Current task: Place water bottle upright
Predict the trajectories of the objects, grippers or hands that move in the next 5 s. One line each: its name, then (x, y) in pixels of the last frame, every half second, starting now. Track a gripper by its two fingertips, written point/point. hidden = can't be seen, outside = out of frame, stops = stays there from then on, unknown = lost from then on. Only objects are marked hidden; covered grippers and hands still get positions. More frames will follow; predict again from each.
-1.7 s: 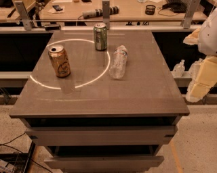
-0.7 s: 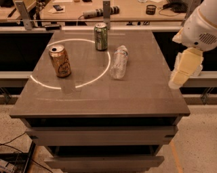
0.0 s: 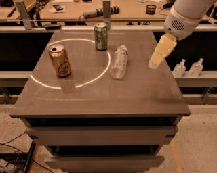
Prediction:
robot gripper with yellow fingers: (152, 67)/(167, 38) (140, 59)/(172, 38) (131, 54)/(173, 39) (124, 50)/(170, 41) (118, 49)/(165, 41) (111, 49)/(158, 41) (106, 47)/(152, 45) (103, 46)/(147, 52) (103, 47)/(145, 58) (104, 51)/(141, 62) (111, 58)/(132, 65)

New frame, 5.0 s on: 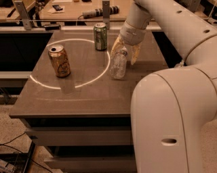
clear plastic water bottle: (119, 63) (121, 63) (122, 56) (123, 45) (124, 35) (125, 29) (125, 28) (124, 28) (124, 31) (124, 34) (124, 41)
robot gripper with yellow fingers: (111, 58)/(132, 65) (113, 60)/(130, 64) (114, 53)/(130, 57) (115, 42)/(130, 46) (117, 35)/(128, 38) (119, 30)/(127, 33) (119, 30)/(126, 32) (118, 31)/(125, 31) (118, 34)/(125, 32) (119, 39)/(125, 35) (118, 47)/(126, 40)

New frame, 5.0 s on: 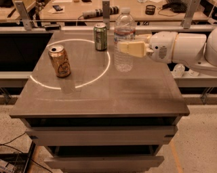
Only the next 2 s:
clear plastic water bottle: (124, 41) (124, 49) (124, 52) (123, 53) (118, 55)
robot gripper with yellow fingers: (118, 47)/(126, 40) (118, 56)/(127, 47) (118, 59)/(127, 49) (116, 60)/(126, 50) (111, 62)/(121, 52)

